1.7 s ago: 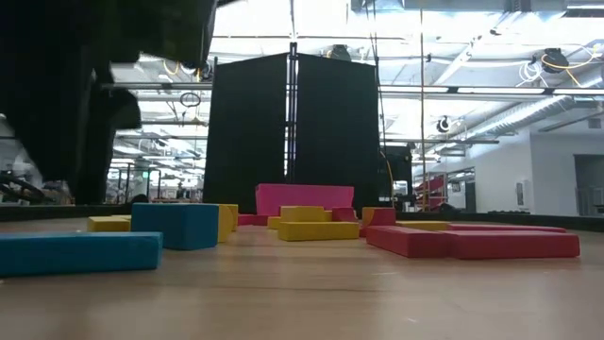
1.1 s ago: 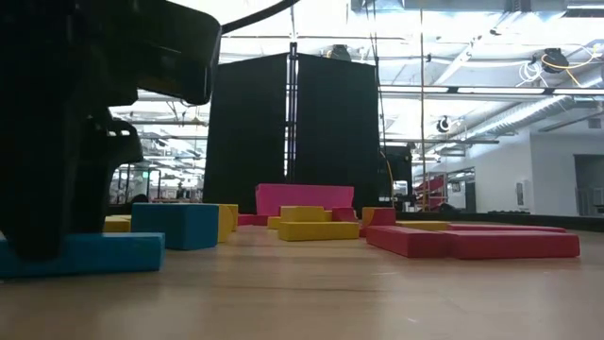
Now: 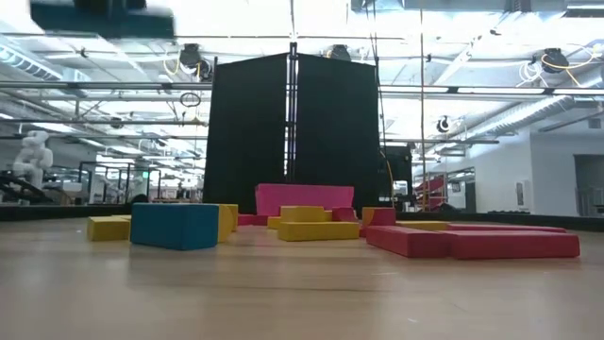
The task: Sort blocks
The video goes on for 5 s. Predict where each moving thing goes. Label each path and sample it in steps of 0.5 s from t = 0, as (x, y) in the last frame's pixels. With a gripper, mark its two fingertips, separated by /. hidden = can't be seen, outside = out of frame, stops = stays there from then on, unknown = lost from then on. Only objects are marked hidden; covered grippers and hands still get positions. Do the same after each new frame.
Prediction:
robot's left gripper: (96, 38)/(85, 18) outside outside outside outside outside (215, 88)/(192, 80) (196, 157)/(155, 153) (200, 193)/(160, 194) (199, 202)/(159, 204) (165, 236)/(129, 243)
robot's right gripper: outside outside outside outside outside outside outside/(436, 3) outside stops

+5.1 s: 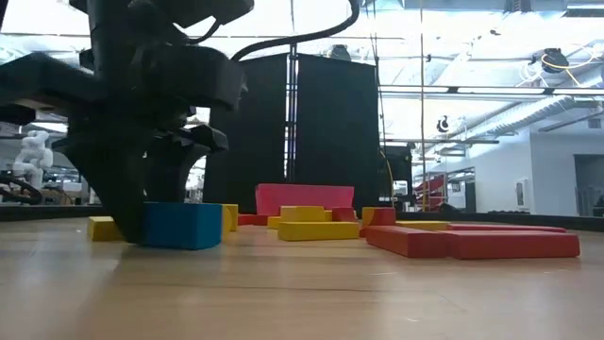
thick blue block: (178, 226) (188, 205) (66, 40) hidden hidden hidden hidden hidden hidden hidden hidden
robot's left gripper: (171, 234)/(142, 239) (172, 219)/(149, 219) (51, 72)/(12, 45) outside outside outside outside outside outside outside (178, 119)/(207, 105)

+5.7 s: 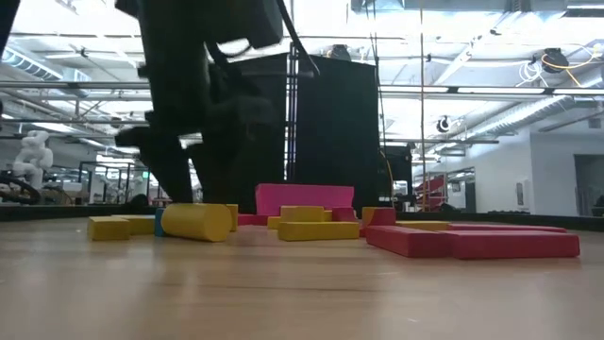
yellow cylinder: (196, 223) (157, 224) (118, 225) (83, 227) (76, 227) (69, 227) stops
blue rectangular block: (187, 222) (202, 222) (209, 161) (75, 15) hidden hidden hidden hidden hidden hidden hidden
robot's left gripper: (190, 213)/(222, 213) (200, 237)/(214, 239) (251, 169)/(257, 168) (92, 35)/(91, 30) outside outside outside (8, 66)/(11, 45) (184, 123)/(195, 118) (176, 170)/(177, 175) (182, 210)/(178, 218)

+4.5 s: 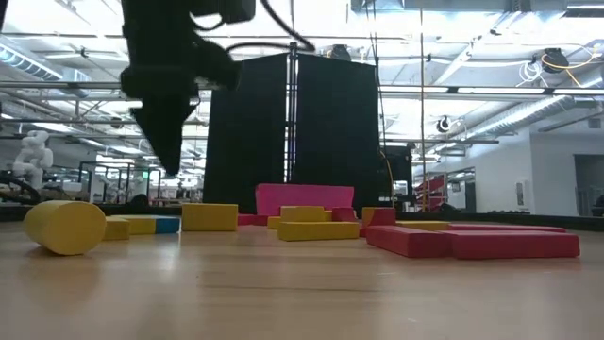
flat blue block: (160, 225) (159, 223) (111, 212) (102, 210) (102, 210) (102, 210) (102, 210) (102, 210) (107, 199) (113, 182) hidden
thick yellow block: (210, 217) (212, 217) (232, 217) stops
flat yellow block: (130, 225) (130, 225) (118, 225) (115, 225) (115, 225) (115, 225) (115, 225) (114, 225) (112, 225) stops
flat yellow block: (109, 229) (109, 229) hidden hidden hidden hidden hidden hidden (42, 228) stops
robot's left gripper: (176, 170)/(177, 175) (182, 210)/(178, 218) (191, 215)/(193, 223) (124, 143)/(139, 141) (86, 151)/(104, 153) (80, 181)/(103, 184) (88, 191)/(112, 192) (79, 222)/(102, 227) (79, 222)/(91, 224) (104, 160)/(114, 158) outside

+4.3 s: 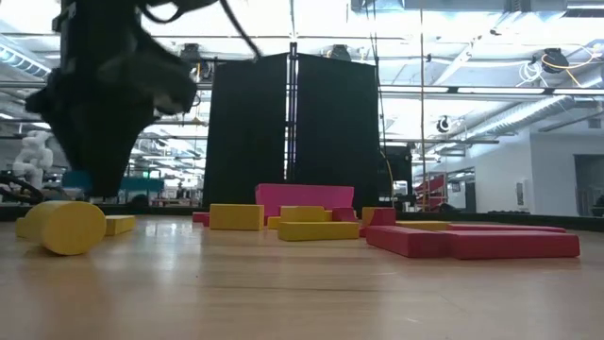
long flat red block: (510, 245) (510, 245) (510, 245) (510, 245) (510, 245) (510, 245) (510, 245) (482, 216) (357, 136) (321, 155) (312, 176)
robot's left gripper: (97, 197)/(110, 198) outside outside outside outside outside outside outside outside outside outside
robot's right gripper: outside outside outside outside (490, 31)/(460, 53) (543, 201)/(463, 192) (553, 307)/(489, 284) (482, 231)/(460, 228) (350, 139)/(352, 140) (304, 150)/(310, 151) (311, 185)/(316, 184)

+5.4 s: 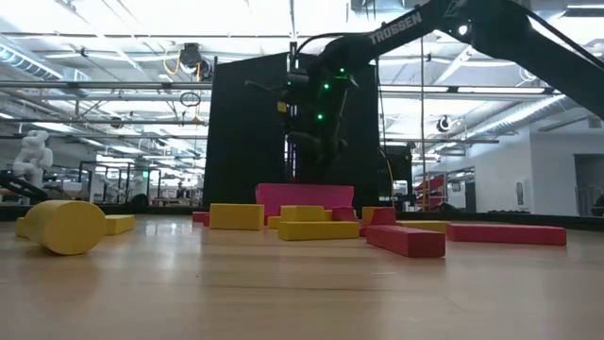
thick yellow block: (236, 217) (236, 217) (236, 217) (236, 217) (236, 217) (242, 218) (250, 218) stops
flat red block: (243, 220) (243, 220) (243, 220) (243, 220) (243, 220) (234, 220) (220, 220) (216, 219) (225, 219) stops
robot's right gripper: (306, 185)/(319, 183) (269, 118)/(271, 117) (250, 158)/(251, 154) (213, 169)/(226, 171) (236, 195)/(227, 187) (235, 229)/(223, 216) (237, 232)/(230, 226) (238, 226)/(238, 226) (245, 196)/(241, 195) (234, 214)/(228, 206) (241, 239)/(238, 235)

